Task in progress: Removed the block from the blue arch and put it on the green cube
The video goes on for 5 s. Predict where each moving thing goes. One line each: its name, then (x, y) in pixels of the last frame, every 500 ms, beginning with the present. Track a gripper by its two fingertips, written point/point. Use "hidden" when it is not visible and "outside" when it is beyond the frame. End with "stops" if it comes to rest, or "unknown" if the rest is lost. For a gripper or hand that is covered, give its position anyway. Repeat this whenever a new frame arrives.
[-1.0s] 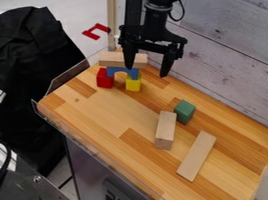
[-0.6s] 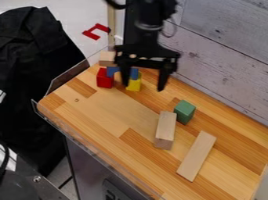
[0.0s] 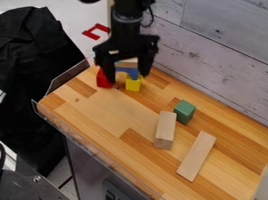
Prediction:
thick rectangular wooden block: (123, 60) (123, 60) (123, 60) (123, 60) (123, 60) (123, 60) (123, 60) (123, 60) (123, 60) (123, 59) (123, 53)
black robot gripper: (112, 83)/(144, 76) (115, 69)/(138, 55) (117, 75)/(132, 56) (117, 72)/(128, 54) (121, 68)/(127, 51) (122, 70)/(126, 53) (121, 70)/(125, 53) (122, 70)/(126, 53) (122, 68)/(125, 56) (121, 66)/(123, 57) (119, 61)/(122, 51)

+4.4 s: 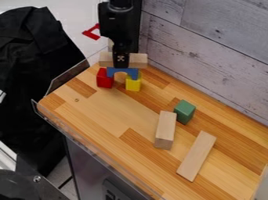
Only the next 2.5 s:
thick rectangular wooden block: (123, 60) (123, 54) (123, 48) (140, 55) (179, 76) (194, 85)
black robot gripper: (121, 67)/(124, 58) (119, 62)/(122, 52) (118, 56)/(121, 47) (135, 63)/(140, 53) (173, 83)/(182, 73) (187, 93)/(196, 82)

